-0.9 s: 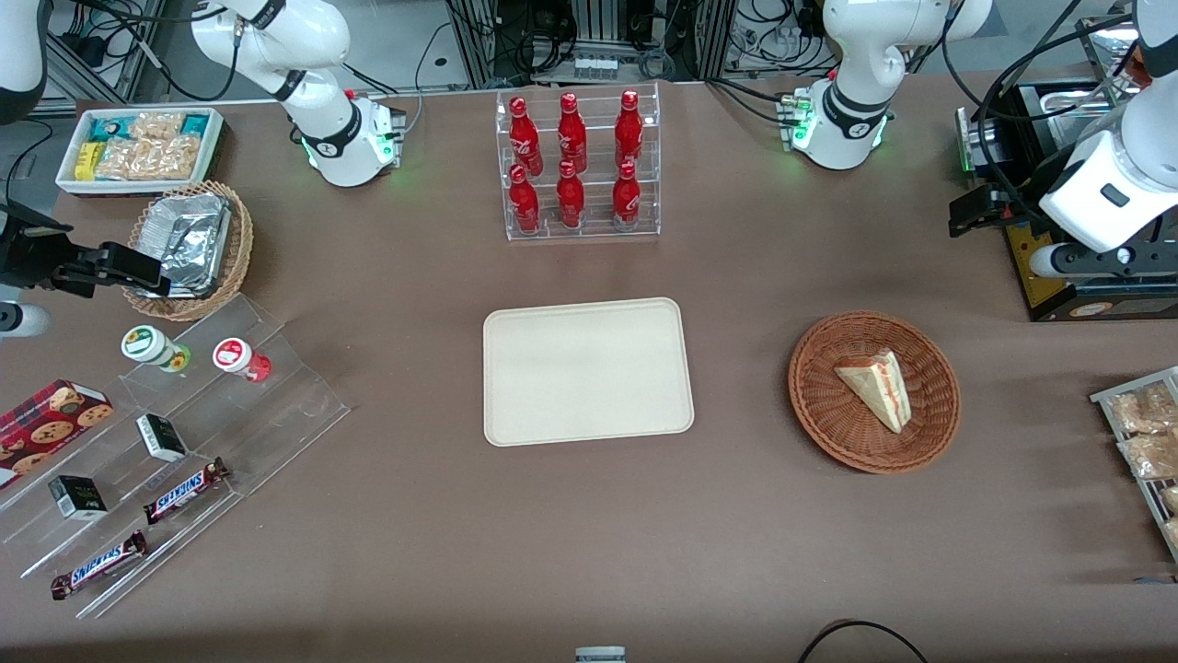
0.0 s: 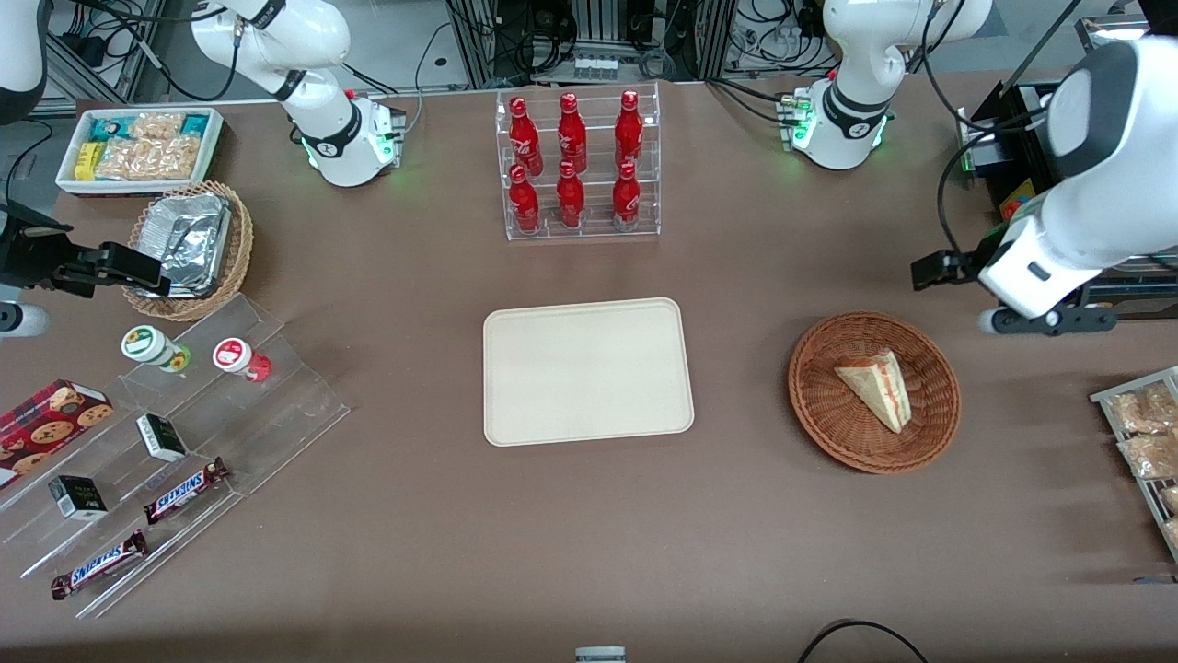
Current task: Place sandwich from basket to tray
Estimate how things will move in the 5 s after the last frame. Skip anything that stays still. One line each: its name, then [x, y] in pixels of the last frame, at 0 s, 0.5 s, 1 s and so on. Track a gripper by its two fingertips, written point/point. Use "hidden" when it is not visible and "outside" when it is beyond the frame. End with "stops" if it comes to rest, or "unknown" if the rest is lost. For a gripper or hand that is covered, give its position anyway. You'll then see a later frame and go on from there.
triangular sandwich: [880, 387] [880, 387] [880, 387] [880, 387] [880, 387] [879, 387] [877, 388] [840, 390] [761, 393] [678, 391] [623, 384]
gripper: [917, 285]/[983, 283] [885, 332]/[943, 329] [885, 356]/[935, 337] [878, 370]/[918, 342] [871, 380]/[909, 352] [864, 387]/[896, 362] [873, 374]/[886, 364] [851, 375]/[858, 371] [760, 374]/[769, 371] [668, 368]/[677, 366] [617, 359]/[625, 359]

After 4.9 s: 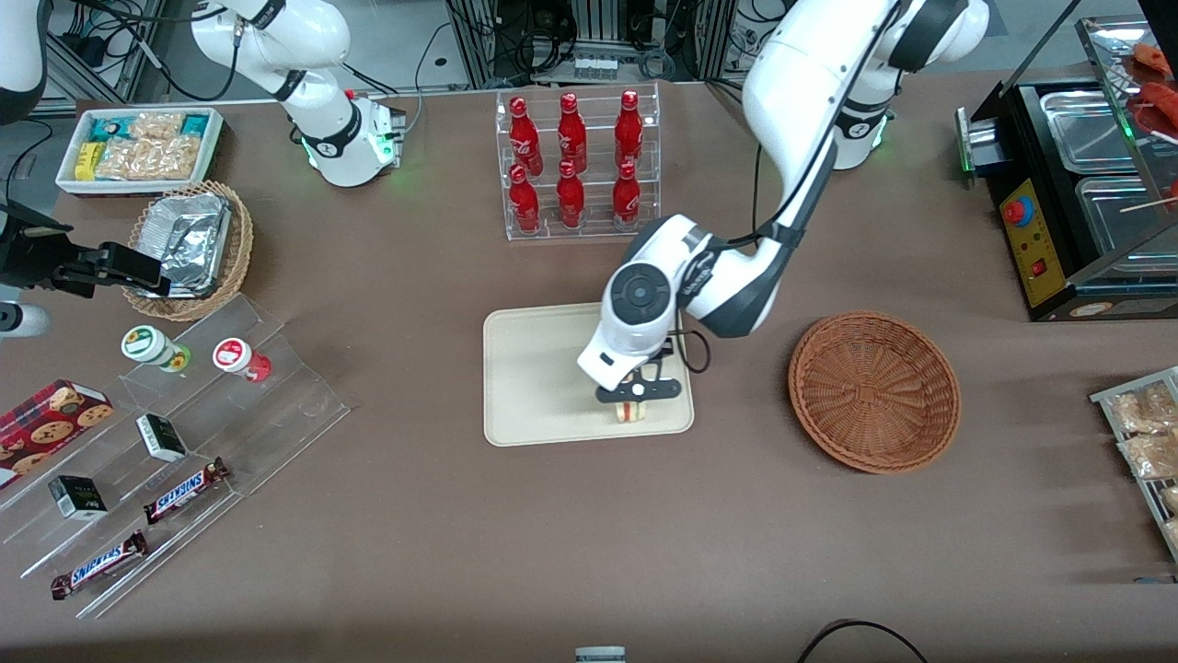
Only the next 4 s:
triangular sandwich: [628, 385] [607, 380] [598, 377] stops
gripper: [625, 362]/[634, 361] [595, 355]/[603, 354] [594, 356]/[602, 355] [586, 359]/[608, 355] [563, 353]/[616, 344] [643, 367]/[701, 361] [756, 378]/[819, 378] [842, 346]/[909, 352] [909, 293]/[978, 300]

